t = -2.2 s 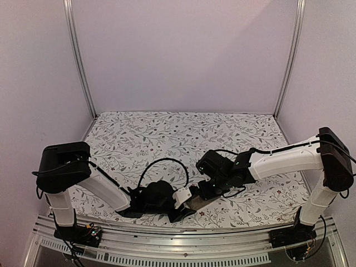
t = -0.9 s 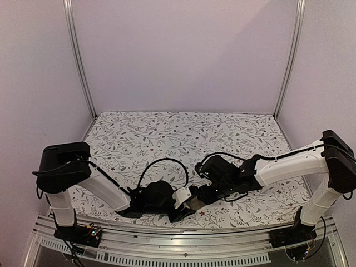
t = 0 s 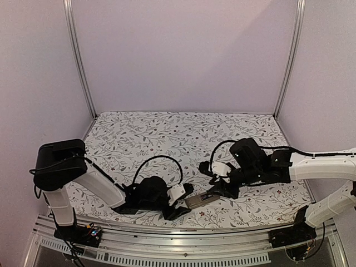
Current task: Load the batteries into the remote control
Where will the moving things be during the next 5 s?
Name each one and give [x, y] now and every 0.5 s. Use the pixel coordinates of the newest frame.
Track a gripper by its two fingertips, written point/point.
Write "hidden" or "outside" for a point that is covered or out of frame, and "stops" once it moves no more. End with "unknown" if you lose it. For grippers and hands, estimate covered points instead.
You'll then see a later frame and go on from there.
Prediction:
robot's left gripper: [184, 198]/[190, 211] [179, 198]/[184, 212] [177, 198]/[182, 212] [176, 198]/[181, 213] [176, 198]/[181, 212] [176, 198]/[181, 212] [176, 198]/[181, 213] [176, 198]/[181, 213] [177, 196]/[182, 212] [182, 191]/[189, 213] [185, 196]/[191, 213]
robot's right gripper: [208, 192]/[210, 184] [206, 203]/[204, 197] [207, 200]/[205, 195] [206, 199]/[205, 197] [204, 194]/[204, 193] [202, 192]/[202, 191] [205, 195]/[205, 194] [206, 197]/[205, 193] [206, 191]/[204, 181] [207, 166]/[215, 165] [209, 183]/[216, 183]

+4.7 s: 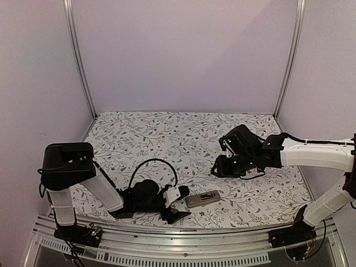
robot's left gripper: [183, 194]/[190, 213] [188, 198]/[193, 213] [189, 200]/[194, 212] [190, 197]/[196, 212] [192, 199]/[197, 210] stops
robot's right gripper: [211, 172]/[219, 173] [207, 185]/[213, 185] [201, 193]/[206, 192] [201, 192]/[206, 191] [203, 195]/[207, 194] stops

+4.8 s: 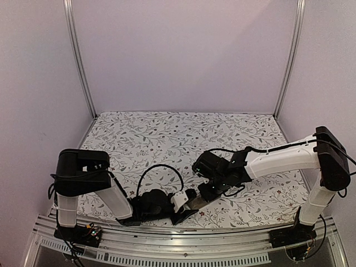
robot's left gripper: [192, 199]/[197, 210] [192, 199]/[197, 210] [192, 199]/[197, 210] [192, 199]/[197, 210] [192, 199]/[197, 210] [192, 199]/[197, 210] [192, 199]/[197, 210] [192, 199]/[197, 210] [198, 169]/[210, 192] [135, 149]/[155, 162] [121, 159]/[142, 167]
robot's right gripper: [203, 195]/[208, 192] [204, 195]/[208, 193] [208, 196]/[211, 194] [200, 188]/[204, 186] [208, 188]/[208, 188] [209, 195]/[209, 195] [206, 196]/[206, 196] [205, 196]/[205, 196] [194, 168]/[200, 166] [178, 176]/[190, 169] [161, 216]/[170, 202]

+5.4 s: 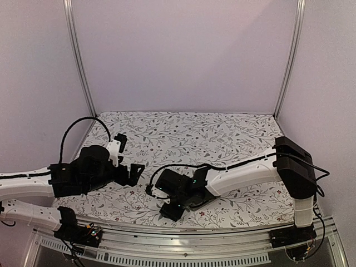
grey battery cover: hidden hidden hidden [170, 169] [194, 164] [226, 157] [232, 156] [231, 152] [225, 147] [217, 145] [214, 146]
robot's left gripper: [123, 159]/[144, 167] [124, 161]/[145, 169] [125, 161]/[145, 170] [127, 160]/[148, 170] [151, 163]/[168, 177] [194, 190]/[206, 210] [197, 198]/[203, 209] [190, 193]/[195, 212] [202, 161]/[215, 176] [214, 153]/[223, 158] [212, 150]/[217, 152]
robot's right gripper: [164, 215]/[171, 203] [166, 211]/[169, 205] [168, 209]/[170, 205] [165, 186]/[168, 182] [203, 154]/[207, 152] [226, 152]/[230, 151] [229, 153]/[234, 152] [230, 152]/[234, 151] [222, 140]/[226, 141] [213, 140]/[218, 141] [211, 141]/[215, 141]

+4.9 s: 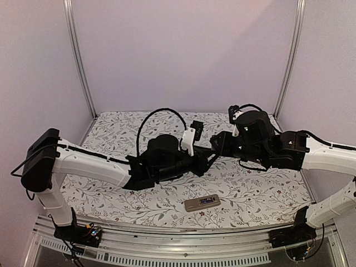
grey battery cover: [214, 146] [213, 146] [206, 153] [199, 161] [198, 167] [198, 170] [198, 170] hidden hidden [202, 169] [208, 165]
robot's left gripper: [213, 150]/[218, 152] [214, 150]/[214, 150] [206, 156]/[206, 156] [196, 167]/[196, 168] [195, 174]/[195, 174] [196, 173]/[196, 174] [196, 174]/[196, 174] [189, 167]/[197, 177] [170, 156]/[178, 168] [170, 158]/[177, 171] [176, 177]/[186, 198]
robot's right gripper: [211, 140]/[216, 141] [210, 141]/[215, 142] [216, 134]/[227, 125] [208, 174]/[200, 152] [206, 171]/[195, 158] [201, 172]/[192, 163] [198, 169]/[194, 164] [199, 170]/[195, 164] [198, 178]/[198, 171] [201, 175]/[202, 169] [208, 170]/[210, 165]

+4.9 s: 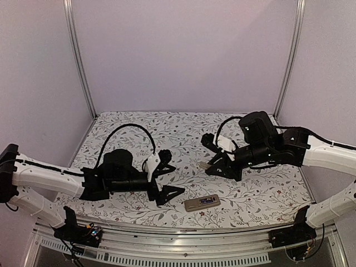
grey remote control: [202, 203] [202, 203] [199, 204] [193, 206] stops
grey battery cover: [206, 166] [215, 166] [217, 168] [216, 170] [208, 178] [197, 185] [197, 182] [195, 180] [190, 173] [187, 170] [186, 170]
dark purple battery: [207, 201] [207, 201] [204, 203] [198, 205] stops
dark purple battery: [206, 200] [206, 200] [203, 201] [198, 203] stops
robot's left gripper: [175, 170]/[184, 191] [185, 196]/[192, 218] [192, 200]/[195, 214] [183, 203]/[185, 215] [175, 188]/[182, 208] [182, 178]/[189, 187] [189, 181]/[192, 185] [192, 182]/[192, 182] [185, 176]/[185, 176] [182, 172]/[182, 172] [182, 172]/[182, 172]
robot's right gripper: [207, 172]/[208, 166] [215, 174]/[217, 169] [219, 170]/[221, 165] [217, 173]/[218, 169] [208, 187]/[208, 181] [198, 190]/[197, 184] [196, 190]/[195, 183] [194, 189]/[193, 177] [197, 163]/[204, 152] [199, 168]/[205, 167] [193, 171]/[197, 171]

